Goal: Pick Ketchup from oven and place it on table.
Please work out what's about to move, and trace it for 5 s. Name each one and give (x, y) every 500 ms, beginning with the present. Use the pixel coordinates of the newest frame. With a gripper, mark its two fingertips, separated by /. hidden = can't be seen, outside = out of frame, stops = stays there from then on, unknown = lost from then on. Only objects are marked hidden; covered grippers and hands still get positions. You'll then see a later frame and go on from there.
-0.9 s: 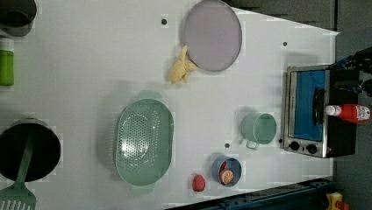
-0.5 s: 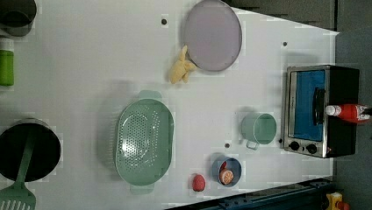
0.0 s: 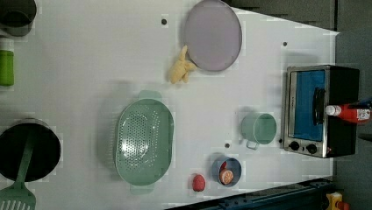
red ketchup bottle: (350, 113) (350, 113) (349, 113) (349, 113) (346, 114) (352, 112) (359, 108) (322, 108) (284, 108) (251, 107) (241, 102)
black robot gripper: (349, 106)/(359, 137) outside outside outside (356, 104)/(354, 128) (358, 104)/(356, 125) outside outside outside (247, 96)/(260, 112) (251, 83)/(262, 103)

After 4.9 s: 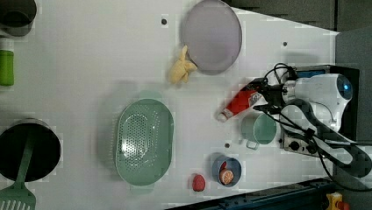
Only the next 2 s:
black robot gripper: (243, 89)/(253, 108) (277, 64)/(288, 87) (307, 68)/(318, 94) (336, 73)/(349, 101) (352, 75)/(364, 104)

